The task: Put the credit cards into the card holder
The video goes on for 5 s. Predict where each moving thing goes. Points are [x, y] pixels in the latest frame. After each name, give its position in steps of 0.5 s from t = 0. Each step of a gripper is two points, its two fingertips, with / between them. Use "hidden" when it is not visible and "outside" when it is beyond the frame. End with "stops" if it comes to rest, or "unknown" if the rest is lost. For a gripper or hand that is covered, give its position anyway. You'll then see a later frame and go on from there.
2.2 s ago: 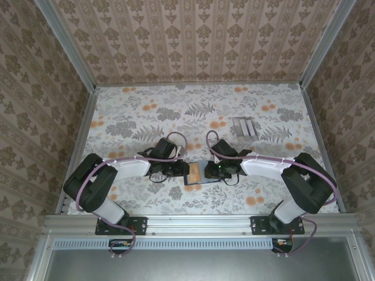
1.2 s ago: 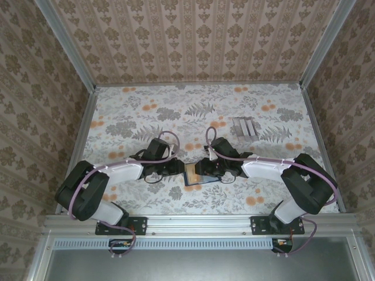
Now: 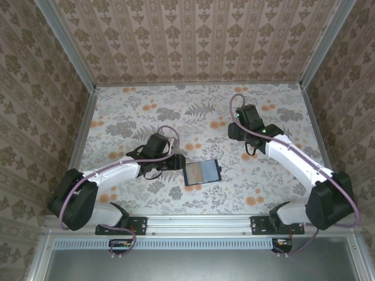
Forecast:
robot's left gripper: [178, 163]/[185, 163] [171, 162]/[180, 162] [168, 162]/[177, 162] [169, 163]/[178, 164] [170, 164]/[179, 165] [173, 166]/[182, 167] [176, 168]/[184, 168] [181, 174]/[187, 174] [182, 174]/[187, 174] stops
robot's right gripper: [232, 130]/[243, 130] [241, 129]/[254, 126] [246, 128]/[257, 124] [251, 125]/[255, 123] [252, 124]/[253, 124] [250, 125]/[250, 125] [234, 136]/[234, 136] [212, 165]/[213, 165] [213, 173]/[213, 173] stops

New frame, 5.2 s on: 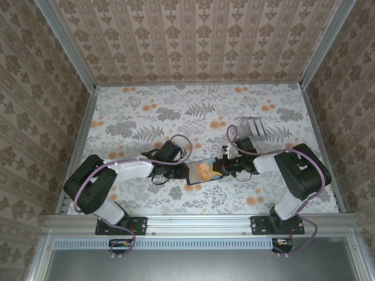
orange credit card: [206, 172] [201, 169] [199, 169] [197, 171] [196, 172] [196, 173] [196, 173] [197, 173] [196, 173] [195, 172] [196, 170]
robot's right gripper: [210, 171]/[210, 171] [204, 168]/[204, 168] [199, 170]/[199, 171] [201, 173]/[204, 173] [199, 176]/[206, 176] [199, 175]/[206, 174] [206, 172]/[210, 172] [222, 165]/[230, 165] [221, 169]/[223, 169] [218, 169]/[220, 170] [228, 166]/[234, 166]

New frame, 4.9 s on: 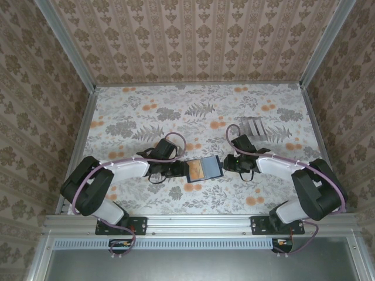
dark blue card holder: [204, 169] [204, 169] [203, 169] [200, 168] [200, 167] [202, 165] [209, 163] [207, 163] [203, 164] [199, 165] [199, 166]
orange credit card: [196, 170] [196, 170] [195, 170] [193, 170] [192, 170] [194, 168] [201, 164] [199, 165] [195, 166] [191, 167] [191, 168]
robot's right gripper: [226, 166]/[231, 166] [224, 160]/[233, 163] [219, 163]/[224, 170] [215, 160]/[220, 167] [213, 159]/[216, 163] [216, 159]/[218, 162] [227, 159]/[229, 163] [224, 163]/[224, 163] [214, 163]/[215, 164] [218, 159]/[218, 160] [221, 153]/[223, 160]

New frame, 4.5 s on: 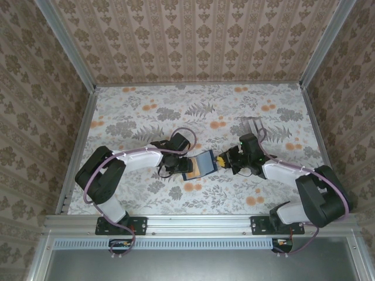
robot's left gripper: [179, 171]/[188, 170] [179, 171]/[188, 170] [180, 171]/[189, 170] [171, 170]/[180, 168] [171, 172]/[180, 170] [177, 167]/[185, 165] [181, 157]/[189, 156] [186, 160]/[195, 160] stops
robot's right gripper: [218, 159]/[219, 160] [220, 153]/[223, 160] [214, 159]/[224, 158] [210, 163]/[220, 158] [217, 160]/[219, 159] [213, 163]/[213, 163] [204, 164]/[205, 164] [205, 163]/[207, 164] [207, 161]/[212, 163] [208, 162]/[215, 163] [204, 162]/[209, 162]

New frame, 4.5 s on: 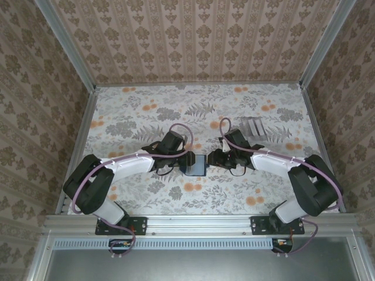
robot's left gripper: [184, 160]/[193, 159] [184, 160]/[192, 160] [188, 158]/[198, 158] [198, 161]/[205, 161] [199, 161]/[202, 161] [198, 162]/[202, 162] [198, 162]/[199, 161] stops
robot's right gripper: [208, 162]/[214, 163] [205, 162]/[209, 162] [213, 162]/[213, 162] [211, 161]/[214, 162] [211, 159]/[214, 160] [213, 160]/[214, 160] [210, 160]/[210, 160] [205, 161]/[205, 161] [202, 160]/[202, 160] stops

